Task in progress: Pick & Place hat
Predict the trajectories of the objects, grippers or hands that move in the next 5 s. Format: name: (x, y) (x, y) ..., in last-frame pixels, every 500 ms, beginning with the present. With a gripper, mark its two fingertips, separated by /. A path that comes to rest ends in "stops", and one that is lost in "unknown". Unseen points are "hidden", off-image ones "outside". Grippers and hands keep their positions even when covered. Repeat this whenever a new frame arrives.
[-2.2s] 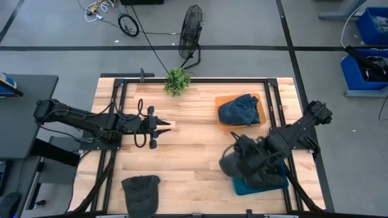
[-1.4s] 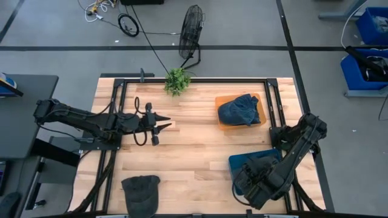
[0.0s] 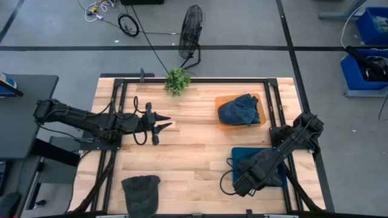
black baseball cap: (141, 196) (141, 196) (141, 196) (141, 196) (141, 196) (142, 193) (152, 176) (164, 158) (172, 153) (181, 148) (181, 146)
robot's left gripper: (171, 118)/(172, 123) (165, 121)/(166, 125) (155, 153)/(155, 157) (137, 179)/(136, 184) (132, 197)/(132, 202) (133, 197)/(132, 199) (140, 178)/(139, 178) (160, 152)/(160, 153) (172, 144)/(172, 144) (174, 142)/(174, 142) (176, 141)/(176, 141)
robot's right gripper: (256, 179)/(260, 172) (222, 160)/(225, 153) (203, 143)/(206, 135) (182, 139)/(182, 132) (183, 136)/(183, 129) (183, 136)/(183, 129) (182, 150)/(179, 143) (182, 154)/(179, 147) (188, 152)/(186, 145) (188, 148)/(186, 141) (190, 149)/(188, 142)

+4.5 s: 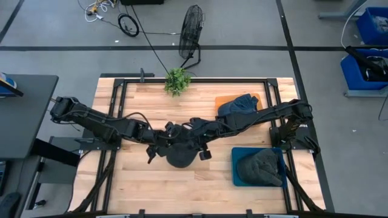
black baseball cap: (181, 148) (181, 146) (182, 145) (185, 143) (190, 142) (201, 140) (230, 144) (246, 156) (256, 164) stops
robot's left gripper: (174, 142)/(174, 142) (176, 141)/(176, 141) (176, 140)/(176, 140) (179, 138)/(178, 139) (179, 134)/(178, 139) (178, 133)/(177, 139) (178, 133)/(177, 139) (178, 133)/(177, 139) (179, 133)/(178, 139) (178, 133)/(178, 139) (176, 123)/(177, 128)
robot's right gripper: (188, 148)/(186, 141) (190, 149)/(188, 142) (191, 150)/(189, 143) (192, 145)/(192, 143) (193, 146)/(193, 145) (202, 143)/(202, 142) (232, 148)/(232, 148) (260, 168)/(260, 168) (253, 171)/(253, 170) (253, 172)/(256, 169) (248, 170)/(251, 163)

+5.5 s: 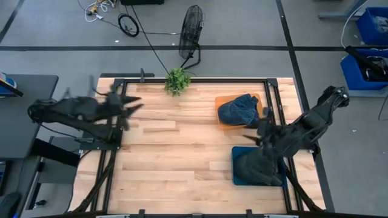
robot's left gripper: (143, 98)/(145, 104) (135, 101)/(137, 106) (131, 100)/(133, 104) (143, 108)/(144, 112) (144, 106)/(146, 110) stops
robot's right gripper: (242, 138)/(243, 130) (237, 136)/(237, 130) (247, 126)/(247, 120) (251, 128)/(251, 122) (246, 131)/(246, 125) (242, 123)/(243, 118) stops

